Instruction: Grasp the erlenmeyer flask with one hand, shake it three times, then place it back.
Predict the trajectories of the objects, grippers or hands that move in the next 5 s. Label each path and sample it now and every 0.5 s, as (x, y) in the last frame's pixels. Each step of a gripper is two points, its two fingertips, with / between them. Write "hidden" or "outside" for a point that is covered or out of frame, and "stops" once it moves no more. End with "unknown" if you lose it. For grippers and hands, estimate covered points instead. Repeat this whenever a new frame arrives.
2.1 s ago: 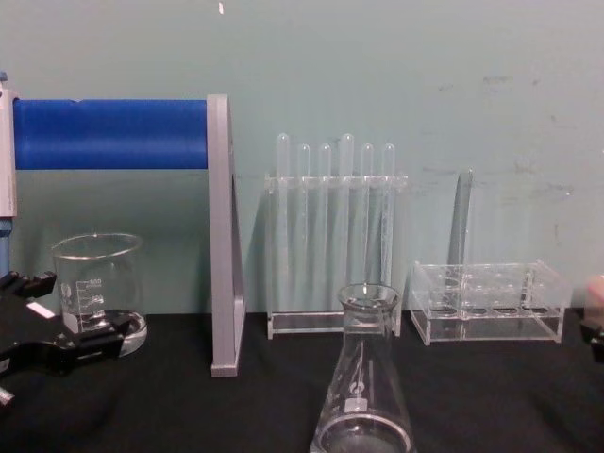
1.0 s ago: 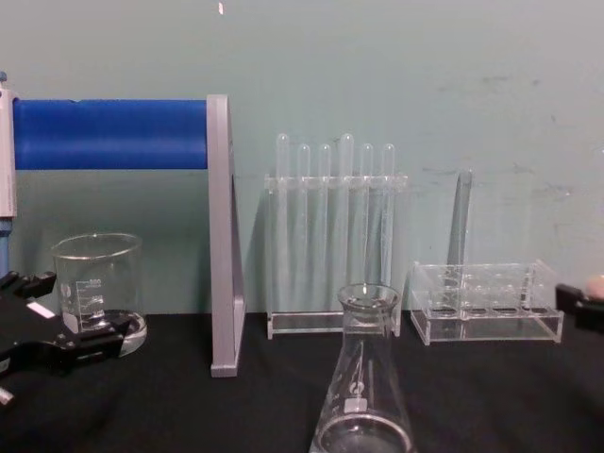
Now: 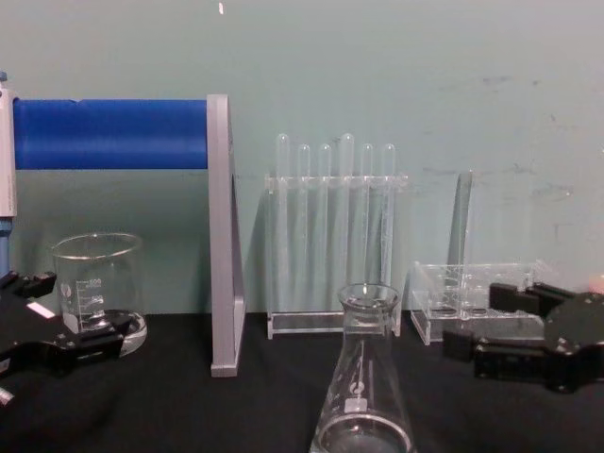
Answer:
glass erlenmeyer flask: (364, 389) (364, 389) (364, 389) (364, 389) (364, 389) (364, 389) (364, 389) (364, 389) (364, 389) (372, 360) (441, 295)
robot's right gripper: (447, 336)/(493, 292) (398, 348)/(442, 303) (355, 347)/(398, 303) (340, 346)/(382, 301) (335, 345)/(378, 301) (331, 345)/(375, 300) (332, 344)/(375, 300) (337, 337)/(368, 305) (343, 331)/(363, 311) (352, 301)/(374, 284) (430, 220)/(459, 208)

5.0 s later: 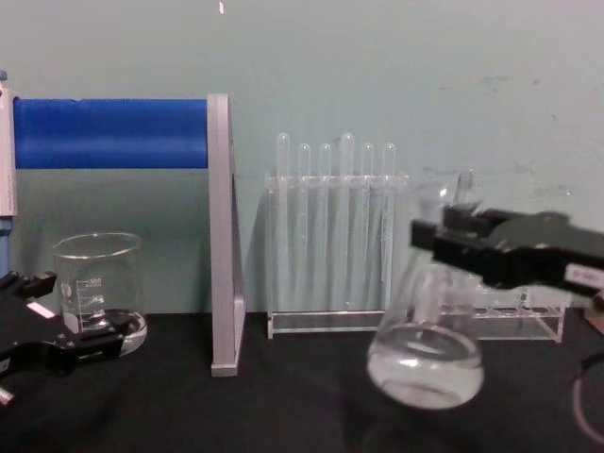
glass erlenmeyer flask: (431, 298) (585, 251) (564, 251) (400, 271) (352, 275) (452, 250) hidden hidden (387, 263) (386, 264) hidden
robot's right gripper: (419, 228)/(446, 216) (582, 177)/outside (558, 178)/(596, 168) (368, 200)/(400, 185) (311, 202)/(343, 186) (483, 176)/(518, 165) outside outside (411, 189)/(442, 176) (382, 188)/(414, 175) (539, 174)/(575, 165)

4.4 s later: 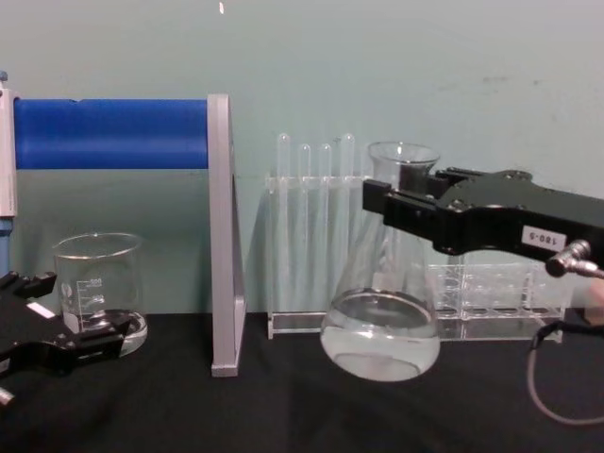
glass erlenmeyer flask: (386, 264) hidden hidden hidden (491, 258) (444, 258) (525, 246) (583, 245) (503, 255) (398, 274) (381, 291)
robot's right gripper: (370, 190)/(401, 177) (502, 175)/(536, 165) outside outside (423, 197)/(454, 185) (366, 200)/(396, 186) (510, 172)/(545, 162) outside (496, 182)/(528, 172) (374, 203)/(403, 192) (370, 217)/(397, 205)

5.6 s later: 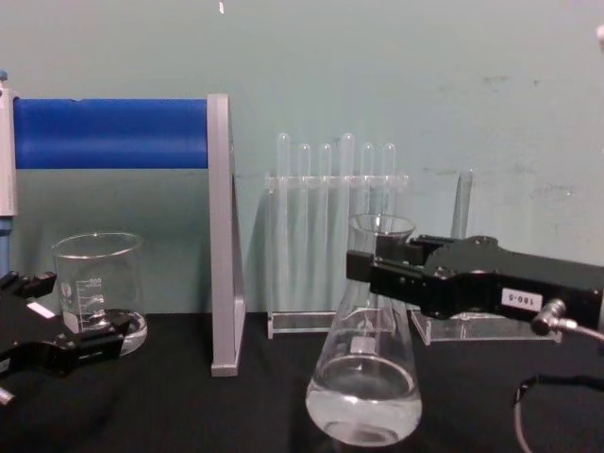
glass erlenmeyer flask: (368, 333) (366, 359) (366, 379) (367, 388) (369, 394) stops
robot's right gripper: (352, 259)/(378, 244) (347, 290)/(371, 274) (348, 315)/(371, 298) (347, 325)/(369, 308) (349, 333)/(371, 315) (348, 335)/(369, 317) (347, 336)/(371, 316) (337, 347)/(382, 309) (336, 348)/(383, 308) (352, 368)/(398, 321) (433, 359)/(483, 316)

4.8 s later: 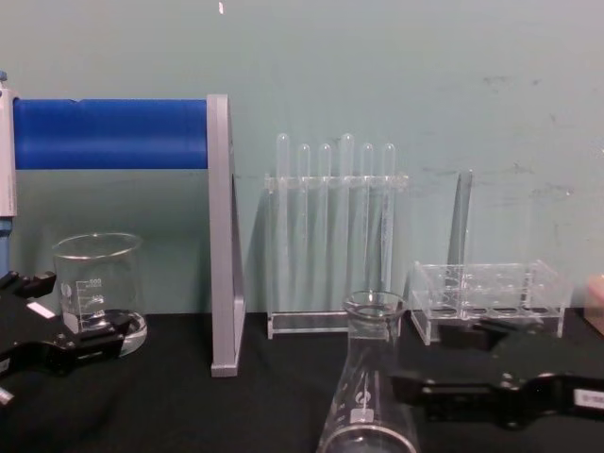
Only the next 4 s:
robot's right gripper: (394, 380)/(439, 330) (490, 287)/(554, 262) (499, 289)/(572, 270) (476, 319)/(545, 299) stops

